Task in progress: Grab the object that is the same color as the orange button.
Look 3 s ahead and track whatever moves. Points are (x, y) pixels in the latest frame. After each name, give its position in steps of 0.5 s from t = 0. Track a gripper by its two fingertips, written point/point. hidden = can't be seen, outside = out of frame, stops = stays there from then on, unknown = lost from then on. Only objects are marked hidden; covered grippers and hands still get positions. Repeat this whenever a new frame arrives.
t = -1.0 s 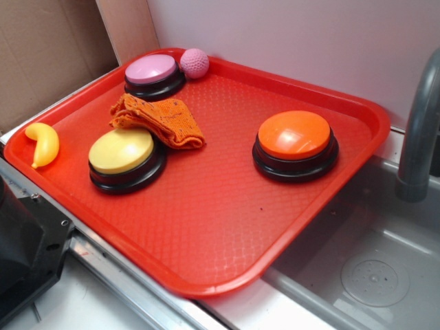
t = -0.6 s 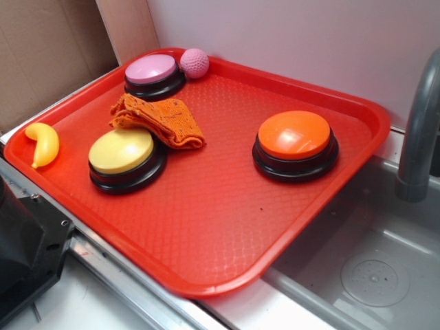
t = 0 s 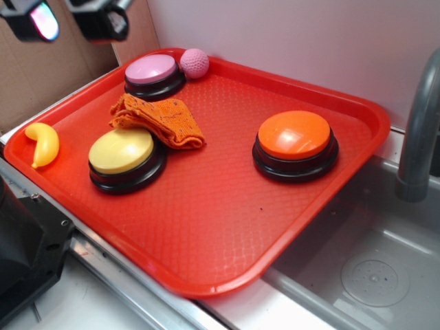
orange knitted cloth: (159, 122) (159, 122) (159, 122) (160, 124) (159, 125) (151, 91) (142, 56)
robot's right gripper: (54, 39)/(108, 38) (107, 77)/(160, 66) (121, 98)/(172, 89) (127, 119)/(172, 112) (136, 133)/(161, 128) (123, 105)/(139, 105) (138, 58)/(153, 58)

